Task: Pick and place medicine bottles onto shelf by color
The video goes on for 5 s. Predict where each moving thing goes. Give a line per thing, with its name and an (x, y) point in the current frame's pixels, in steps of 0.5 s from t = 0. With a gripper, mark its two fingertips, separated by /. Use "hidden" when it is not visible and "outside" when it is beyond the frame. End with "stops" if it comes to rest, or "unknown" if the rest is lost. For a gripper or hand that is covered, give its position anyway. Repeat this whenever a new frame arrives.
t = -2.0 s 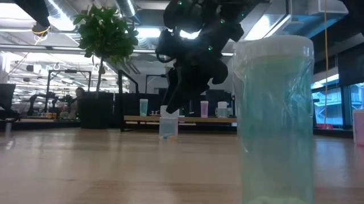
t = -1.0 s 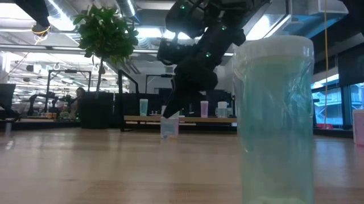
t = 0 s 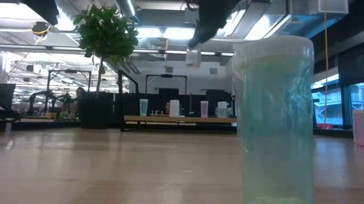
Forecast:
clear white-capped bottle with colored pills: (193, 55) (208, 87) (223, 101) (225, 103) (225, 103) (225, 101) (226, 99) (227, 99) (228, 101) (228, 104) (228, 107)
robot's left gripper: (56, 24)/(57, 16) (56, 34)/(58, 29) (65, 38)/(69, 35) (65, 38)/(69, 35) (64, 39)/(68, 35) (64, 39)/(68, 35) (64, 39)/(68, 34) (65, 39)/(69, 34) (83, 30)/(89, 25) stops
robot's right gripper: (190, 48)/(190, 50) (202, 84)/(205, 85) (217, 98)/(224, 97) (217, 98)/(223, 97) (219, 101)/(224, 99) (220, 103)/(221, 101) (225, 97)/(224, 97) (221, 94)/(220, 94) (225, 94)/(224, 96) (226, 96)/(225, 97) (226, 101)/(224, 101)

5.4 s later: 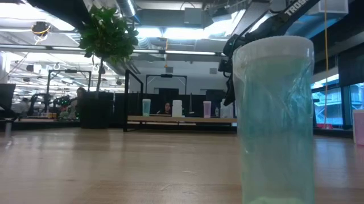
clear white-capped bottle with colored pills: (228, 109) (232, 109) (233, 109) stops
robot's left gripper: (84, 29)/(90, 24) (83, 29)/(90, 23) (83, 29)/(90, 24) (83, 29)/(90, 24) (83, 29)/(90, 23) (83, 29)/(90, 24) (83, 29)/(90, 24) (79, 32)/(85, 26) (38, 22)/(28, 6) outside outside
robot's right gripper: (226, 106)/(224, 106) (230, 106)/(229, 106) (229, 106)/(228, 105) (231, 107)/(229, 106) (232, 108)/(231, 106) (229, 98)/(229, 96) (223, 60)/(218, 63) (232, 18)/(220, 22) outside outside outside/(172, 2)

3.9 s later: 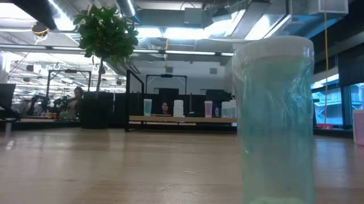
robot's left gripper: (53, 27)/(49, 17) outside outside outside outside outside outside outside outside outside outside
robot's right gripper: outside outside outside/(171, 0) outside/(172, 7) stops

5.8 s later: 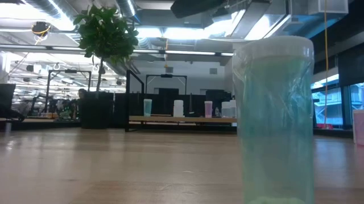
clear white-capped bottle with dark pills: hidden hidden hidden (40, 62) (110, 80) (122, 105) (127, 115) (128, 116) (129, 121) stops
robot's left gripper: outside outside outside (54, 56)/(42, 51) (115, 78)/(109, 75) (136, 105)/(132, 104) (133, 111)/(129, 111) (133, 113)/(130, 112) (135, 113)/(131, 112) (137, 113)/(131, 111) (132, 94)/(128, 92)
robot's right gripper: (173, 11)/(177, 17) (170, 21)/(177, 26) (171, 24)/(178, 28) (174, 31)/(183, 33) (183, 39)/(187, 41) (190, 33)/(187, 42) stops

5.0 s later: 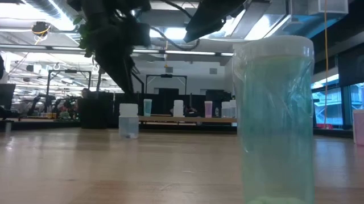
robot's left gripper: (132, 94)/(128, 92) (108, 52)/(101, 43) (71, 35)/(61, 26) (48, 21)/(28, 3) (44, 14)/outside (47, 13)/outside stops
robot's right gripper: (188, 31)/(186, 41) (186, 29)/(184, 39) (185, 28)/(183, 38) (183, 25)/(181, 35) (164, 4)/(166, 18) (137, 31)/(143, 42) (122, 82)/(128, 82) (123, 101)/(131, 98) (127, 107)/(135, 104) (130, 110)/(138, 108) (124, 111)/(133, 110)

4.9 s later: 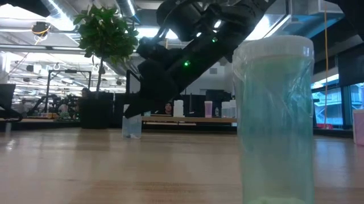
clear white-capped bottle with dark pills: (132, 121) (132, 121) (131, 121) (140, 78) (183, 68) (221, 65) (233, 86) (233, 98) (236, 106) (237, 107) (239, 109)
robot's left gripper: (46, 13)/outside (46, 13)/outside (50, 11)/outside (52, 11)/outside (55, 9)/outside (66, 8)/outside (77, 16)/(72, 5) (80, 19)/(77, 9) stops
robot's right gripper: (126, 114)/(135, 112) (124, 110)/(132, 109) (124, 107)/(131, 108) (135, 65)/(139, 68) (175, 50)/(178, 51) (218, 57)/(224, 58) (227, 76)/(235, 77) (226, 91)/(235, 90) (230, 96)/(239, 95) (233, 99)/(241, 97) (232, 103)/(241, 101)

